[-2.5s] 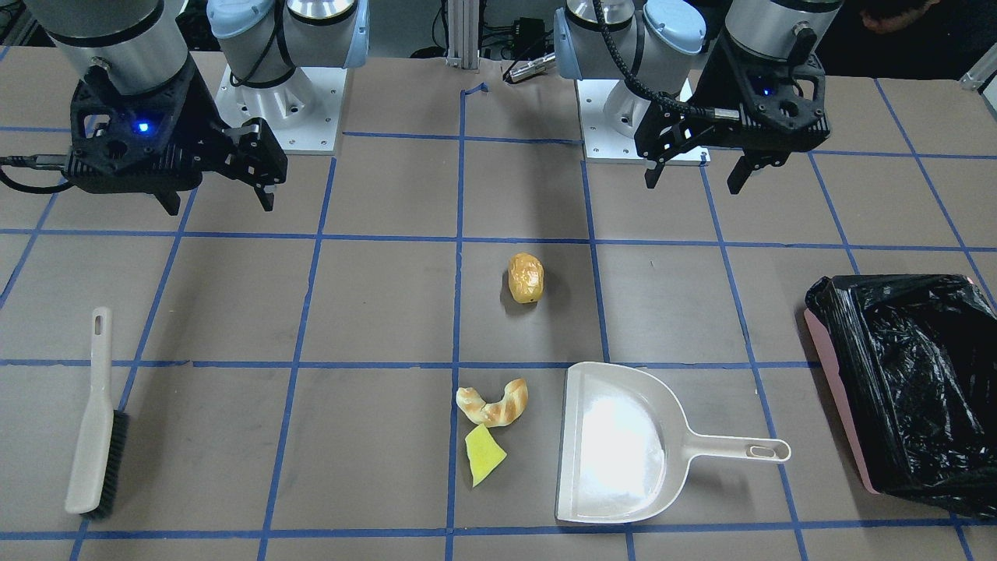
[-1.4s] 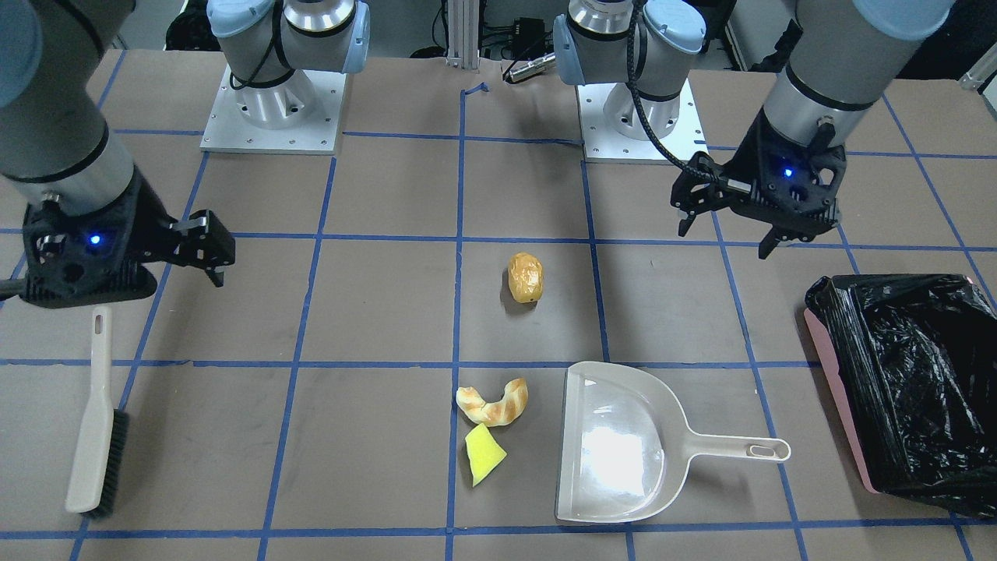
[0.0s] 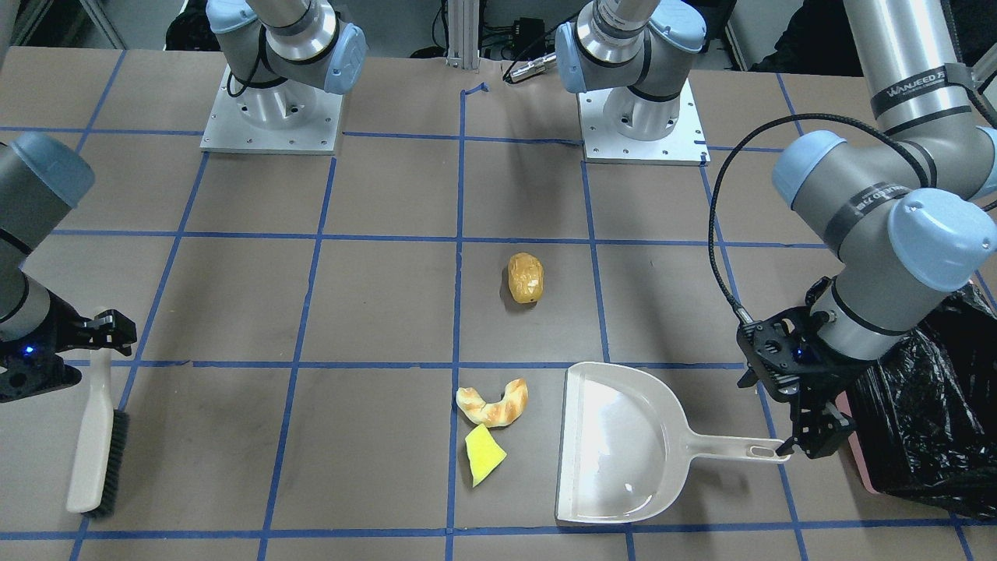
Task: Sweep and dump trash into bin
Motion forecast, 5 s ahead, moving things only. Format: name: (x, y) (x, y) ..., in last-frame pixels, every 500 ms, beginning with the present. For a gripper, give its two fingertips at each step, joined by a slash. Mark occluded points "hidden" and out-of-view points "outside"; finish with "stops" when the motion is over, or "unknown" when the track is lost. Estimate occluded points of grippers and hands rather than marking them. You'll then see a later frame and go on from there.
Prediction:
white hand brush: (97, 422) (97, 422) (97, 422) (97, 421) (98, 421) (218, 400) (355, 380) (436, 388) (517, 396) (589, 404) (551, 410)
white dustpan: (639, 444) (639, 444) (639, 450) (639, 459) (639, 469) (633, 452) (628, 432) stops
croissant: (492, 405) (492, 405) (492, 405) (492, 405) (492, 405) (492, 405) (499, 407) (542, 416) (586, 426) (626, 435) (623, 433)
yellow sponge piece: (484, 453) (484, 453) (484, 453) (484, 453) (484, 453) (484, 453) (489, 455) (517, 464) (545, 473) (571, 481) (568, 476)
robot's left gripper: (775, 451)/(740, 389) (762, 471)/(736, 409) (756, 479)/(733, 419) (749, 475)/(728, 426) (738, 461)/(728, 437) (728, 443)/(719, 421) (723, 420)/(716, 400) stops
robot's right gripper: (130, 353)/(68, 368) (132, 348)/(80, 360) (125, 349)/(93, 357) (115, 352)/(96, 356) (106, 348)/(85, 352) (224, 322)/(203, 323) (386, 298)/(369, 296) (470, 301)/(455, 299) (543, 318)/(528, 318) (591, 321)/(575, 322) (558, 301)/(541, 301)

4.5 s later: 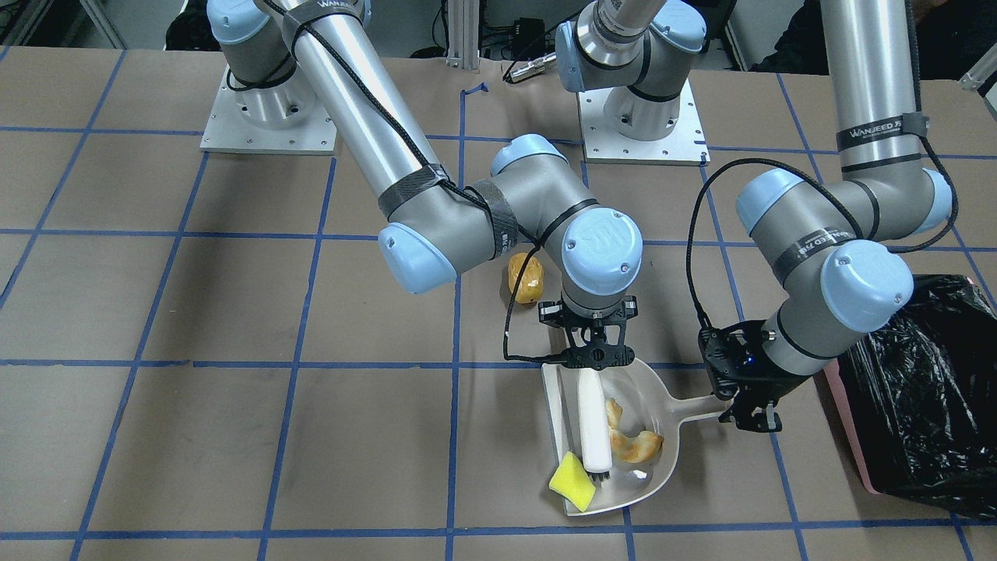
white hand brush: (592, 404) (554, 409) (528, 423) (530, 453) (560, 435) (497, 439) (418, 421) (382, 358) (430, 291) (487, 283) (544, 274)
white dustpan: (626, 430) (626, 429) (626, 429) (626, 429) (628, 422) (634, 403) (634, 364) (622, 310) (612, 286) stops
golden potato: (527, 279) hidden hidden hidden (527, 279) (527, 279) (527, 279) (527, 279) (532, 280) (558, 283) (584, 286)
croissant: (626, 435) (623, 433) (621, 431) (620, 430) (623, 425) (630, 407) (630, 369) (621, 317) (613, 292) (617, 287) (622, 282)
yellow sponge piece: (572, 482) (568, 477) (565, 473) (565, 472) (594, 451) (606, 432) (607, 393) (596, 338) (590, 313) (604, 312) (617, 312)
robot's left gripper: (720, 419)/(714, 398) (721, 419)/(714, 398) (720, 419)/(714, 398) (720, 418)/(714, 397) (721, 415)/(715, 394) (725, 406)/(719, 385) (733, 364)/(728, 345) (709, 305)/(705, 287) (699, 277)/(695, 260) stops
robot's right gripper: (590, 322)/(574, 323) (563, 300)/(546, 300) (510, 329)/(493, 332) (515, 368)/(499, 371) (552, 348)/(536, 351) (516, 346)/(499, 347) (432, 330)/(413, 329) (397, 267)/(379, 264) (469, 208)/(455, 204) (528, 193)/(515, 190) (559, 207)/(545, 207)

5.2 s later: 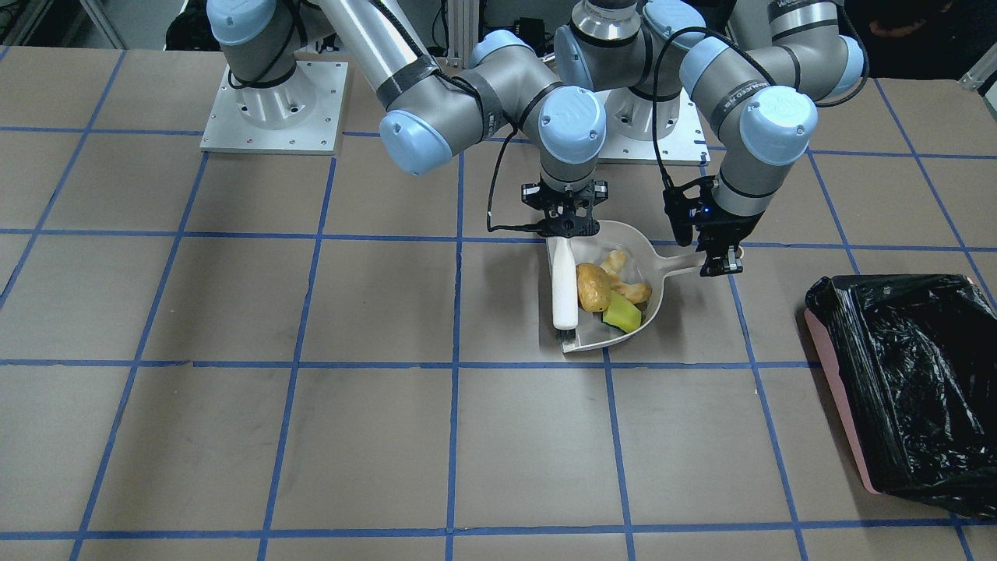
white hand brush: (562, 271) (497, 301) (431, 331) (339, 362) (220, 396) (100, 430) (103, 427) stops
white dustpan: (615, 282) (621, 291) (626, 299) (679, 307) (781, 314) (883, 321) (933, 302) (982, 283) (984, 274) (990, 273) (975, 299)
golden potato: (592, 287) (598, 295) (604, 304) (659, 312) (765, 319) (870, 326) (934, 313) (993, 302) (912, 344) hidden hidden
croissant: (623, 280) (630, 285) (637, 290) (684, 293) (774, 293) (865, 293) (929, 276) (990, 260) (965, 287) (895, 340) hidden
yellow sponge piece: (622, 312) (630, 319) (639, 327) (698, 332) (811, 336) (923, 340) hidden hidden (988, 329) (972, 343) hidden
robot's left gripper: (703, 274)/(698, 258) (710, 279)/(704, 263) (711, 283)/(704, 266) (741, 291)/(732, 274) (829, 288)/(813, 272) (946, 260)/(923, 246) outside outside outside outside outside
robot's right gripper: (569, 210)/(554, 210) (557, 227)/(542, 227) (495, 247)/(479, 247) (328, 295)/(309, 294) (187, 343)/(168, 342) (137, 357)/(117, 356) (135, 357)/(116, 357) (142, 359)/(112, 358) (140, 370)/(84, 368) (99, 327)/(16, 326) (178, 232)/(89, 229)

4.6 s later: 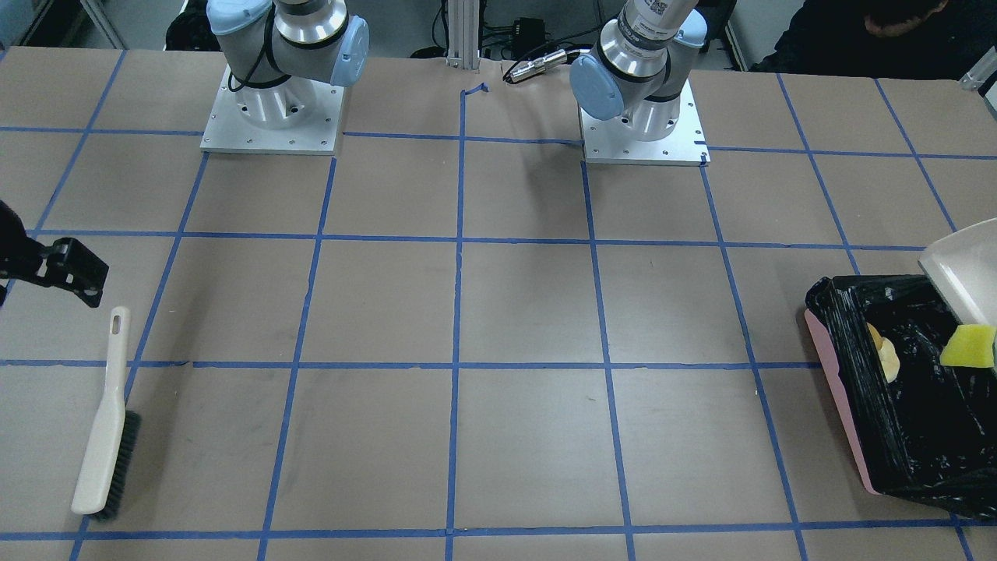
white dustpan: (991, 273) (972, 306) (952, 339) (933, 372) (821, 406) (703, 440) (665, 440) (639, 439) (637, 437) stops
yellow sponge piece: (969, 346) hidden hidden hidden hidden (929, 391) stops
robot's left gripper: outside outside outside outside (975, 399)/(955, 376) (825, 434)/(813, 410) (759, 447)/(751, 424) (738, 439)/(733, 417) (731, 438)/(725, 414) (738, 446)/(708, 384) (729, 399)/(679, 340)
robot's right gripper: (100, 306)/(13, 305) (203, 217)/(115, 214) (285, 169)/(203, 170) (296, 169)/(216, 171) stops

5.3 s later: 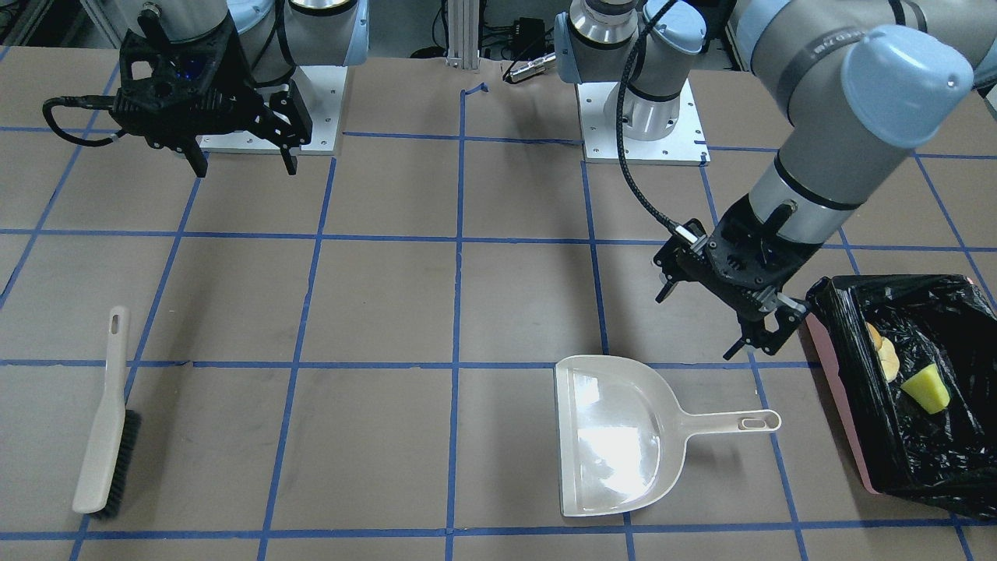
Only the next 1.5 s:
robot's left gripper: (722, 356)/(661, 303) (724, 286)/(650, 251) (727, 254)/(651, 228) (739, 242)/(662, 219)

